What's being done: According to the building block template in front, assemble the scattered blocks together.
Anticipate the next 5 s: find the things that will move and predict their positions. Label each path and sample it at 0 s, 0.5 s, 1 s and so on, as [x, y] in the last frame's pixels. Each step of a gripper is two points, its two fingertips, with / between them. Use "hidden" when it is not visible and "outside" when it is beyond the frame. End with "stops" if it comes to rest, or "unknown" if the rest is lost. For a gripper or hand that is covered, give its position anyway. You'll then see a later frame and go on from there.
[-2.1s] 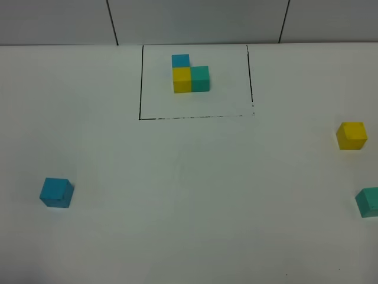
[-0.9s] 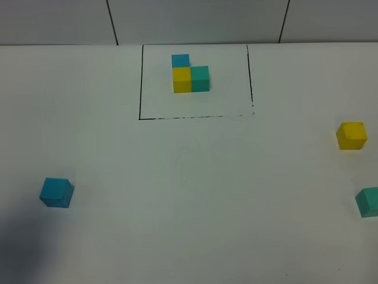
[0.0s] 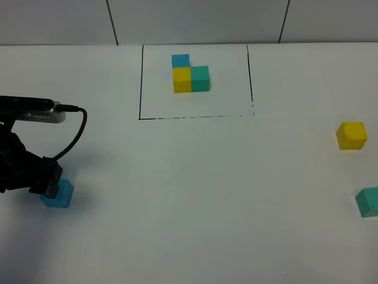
blue block: [57, 193] [57, 193] [57, 193] [57, 190] [127, 134] [184, 116] [200, 128] stops
left gripper: [51, 196]/[1, 191] [64, 198]/[14, 196] [72, 196]/[27, 195] [69, 194]/[41, 192] [142, 145]/[118, 133] [191, 130]/[181, 112] [200, 145]/[199, 123] [200, 147]/[200, 125] [200, 147]/[200, 124] [182, 125]/[177, 106] [138, 83]/[125, 71]

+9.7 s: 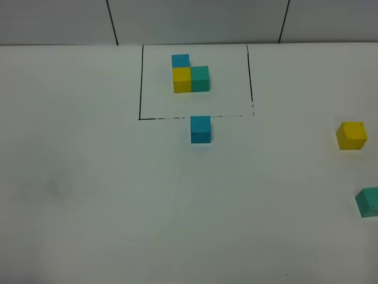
right gripper: outside outside outside outside outside outside outside [324, 135]/[377, 131] [324, 137]/[377, 132] [329, 145]/[374, 142] [335, 149]/[365, 148]

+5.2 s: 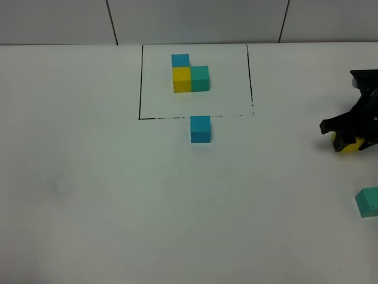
yellow block: [348, 138] [308, 138] [261, 166] [220, 164] [208, 161] [201, 161] [199, 156] [200, 152] [200, 151] stops
right gripper: [338, 149]/[362, 148] [296, 151]/[324, 148] [248, 180]/[276, 177] [207, 177]/[234, 175] [194, 174]/[221, 172] [188, 173]/[214, 172] [186, 169]/[211, 167] [187, 164]/[212, 162] [187, 163]/[213, 162] stops

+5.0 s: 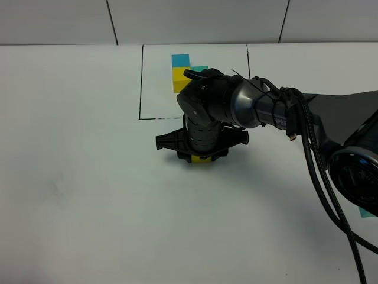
right gripper: [189, 161]/[214, 159] [189, 160]/[214, 159] [189, 160]/[214, 159] [189, 160]/[214, 158] [189, 159]/[214, 158] [189, 159]/[214, 158] [183, 152]/[221, 150] [188, 136]/[253, 132] [268, 146]/[328, 141] [332, 180]/[370, 176] [352, 195]/[377, 191]

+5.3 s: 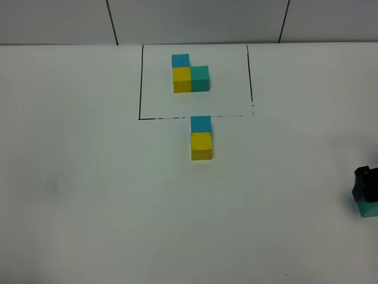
green block: [370, 202] [370, 202] [371, 201] [373, 201] [318, 165] [258, 140] [238, 140] [232, 143] [228, 145] [225, 145] [224, 145]
right gripper: [357, 200]/[377, 197] [351, 210]/[377, 207] [356, 212]/[377, 209] [366, 212]/[377, 206] [326, 187]/[326, 165] [271, 162]/[266, 137] [249, 159]/[245, 135] [241, 162]/[238, 138] [238, 164]/[234, 140] [235, 165]/[232, 140] [234, 165]/[230, 140]

